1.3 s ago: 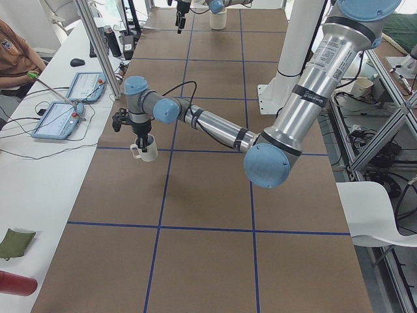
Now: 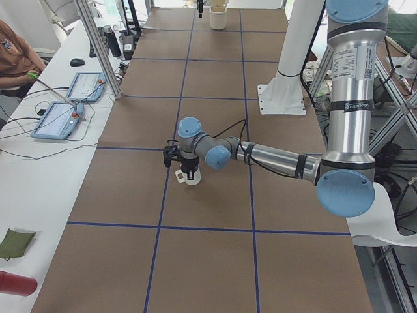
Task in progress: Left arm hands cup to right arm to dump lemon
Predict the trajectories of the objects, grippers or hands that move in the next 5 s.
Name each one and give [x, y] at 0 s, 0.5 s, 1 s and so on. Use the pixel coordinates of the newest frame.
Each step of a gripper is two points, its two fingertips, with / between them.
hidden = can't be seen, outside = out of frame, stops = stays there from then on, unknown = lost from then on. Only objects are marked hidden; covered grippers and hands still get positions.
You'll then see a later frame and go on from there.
robot's left gripper: [190, 178]/[190, 177] [196, 180]/[197, 172] [189, 183]/[194, 167] [160, 192]/[170, 175] [148, 212]/[160, 193] [149, 219]/[160, 199] [155, 227]/[166, 207] [157, 230]/[167, 209] [164, 230]/[172, 207] [168, 228]/[175, 205] [168, 228]/[175, 205]
robot's right gripper: [201, 18]/[200, 11] [204, 19]/[203, 12] [205, 18]/[203, 11] [207, 12]/[206, 5] [209, 12]/[208, 6] [210, 11]/[209, 5] [210, 6]/[210, 1] stops

